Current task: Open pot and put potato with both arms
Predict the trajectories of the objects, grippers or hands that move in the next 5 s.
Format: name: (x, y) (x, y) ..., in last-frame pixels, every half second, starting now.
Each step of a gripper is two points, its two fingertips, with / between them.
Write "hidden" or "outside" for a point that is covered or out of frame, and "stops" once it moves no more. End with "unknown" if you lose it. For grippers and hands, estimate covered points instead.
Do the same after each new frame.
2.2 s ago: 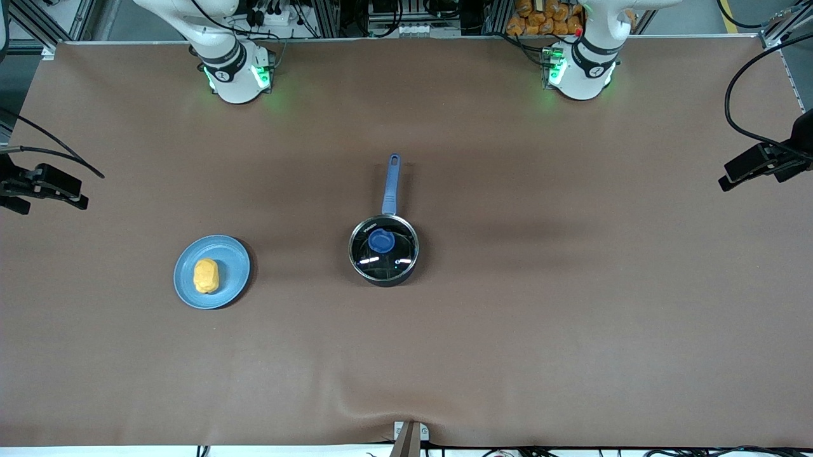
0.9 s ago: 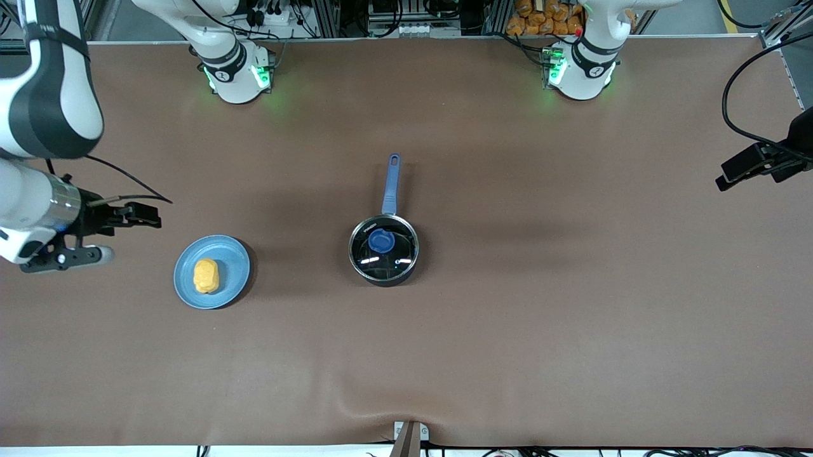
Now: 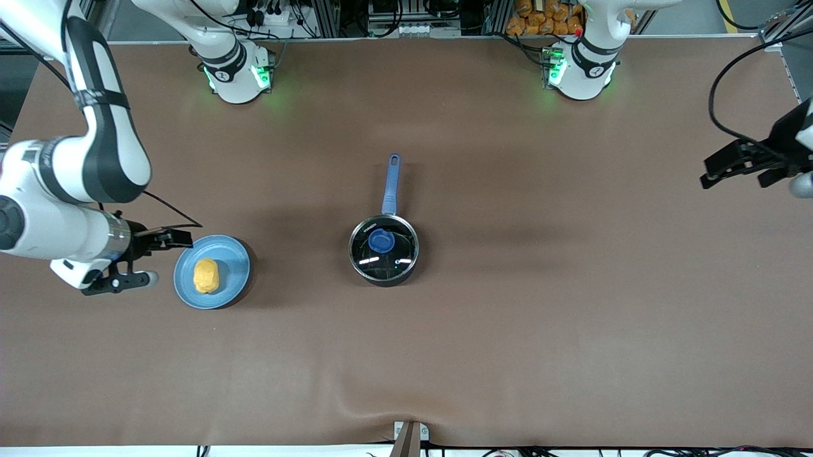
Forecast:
yellow potato: (206, 275) (206, 275) (206, 275) (207, 276) (208, 277) (208, 278) (207, 279) (206, 278) (212, 275) (243, 267) (290, 257)
glass lid with blue knob: (384, 248) (384, 248) (384, 248) (384, 248) (384, 248) (384, 248) (384, 248) (384, 248) (385, 248) (390, 251) (431, 249)
robot's left gripper: (704, 185)/(758, 183) (549, 197)/(596, 191) (422, 198)/(464, 191) (379, 220)/(415, 213) (371, 227)/(407, 221) (372, 242)/(407, 236) (369, 243)/(404, 237) (366, 242)/(402, 237) (365, 242)/(400, 237) (370, 244)/(392, 240) (379, 246)/(403, 240)
robot's right gripper: (152, 251)/(190, 244) (171, 269)/(206, 262) (184, 274)/(217, 268) (189, 277)/(221, 272) (198, 277)/(218, 274) (199, 278)/(219, 274) (196, 280)/(216, 276) (196, 278)/(216, 274) (201, 275)/(222, 270) (229, 264)/(250, 260) (268, 254)/(290, 252)

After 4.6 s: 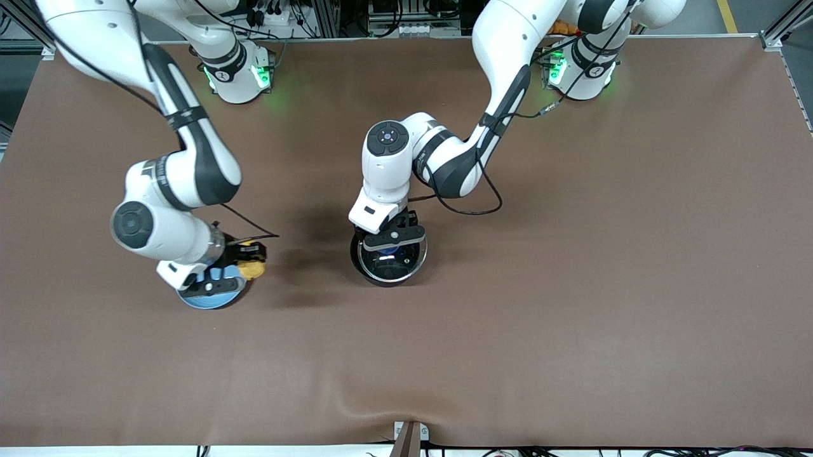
yellow potato: (250, 265) (302, 254) (354, 242) hidden hidden hidden hidden hidden (390, 260) stops
glass lid with blue knob: (391, 251) (443, 248) (495, 246) (528, 246) (556, 248) (580, 249) (578, 251) stops
robot's left gripper: (372, 245)/(394, 240) (393, 248)/(418, 241) (469, 242)/(493, 234) (551, 223)/(574, 219) (567, 232)/(589, 229) (567, 244)/(588, 242) (560, 246)/(593, 244) (562, 251)/(597, 249) (583, 219)/(621, 217) (627, 174)/(674, 171) (639, 160)/(688, 157)
robot's right gripper: (239, 262)/(261, 258) (279, 251)/(301, 249) (344, 235)/(366, 234) (377, 241)/(399, 240) (376, 253)/(397, 252) (378, 255)/(399, 254) (373, 256)/(405, 255) (370, 256)/(405, 255) (348, 244)/(386, 244) (258, 250)/(301, 252) (172, 234)/(220, 235)

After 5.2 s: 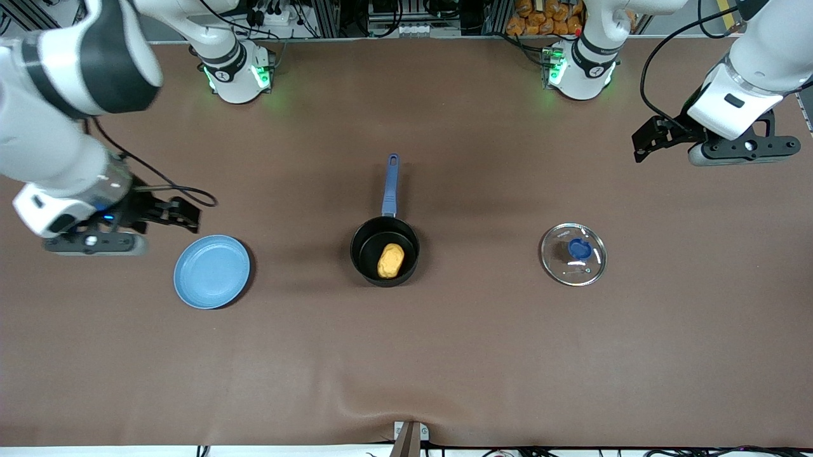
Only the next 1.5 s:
robot's left gripper: (638, 159)/(688, 156) (655, 156)/(706, 153) (680, 156)/(731, 149) (717, 158)/(766, 148)
robot's right gripper: (149, 229)/(197, 229) (72, 215)/(121, 212) (48, 182)/(99, 178) (54, 164)/(105, 160)

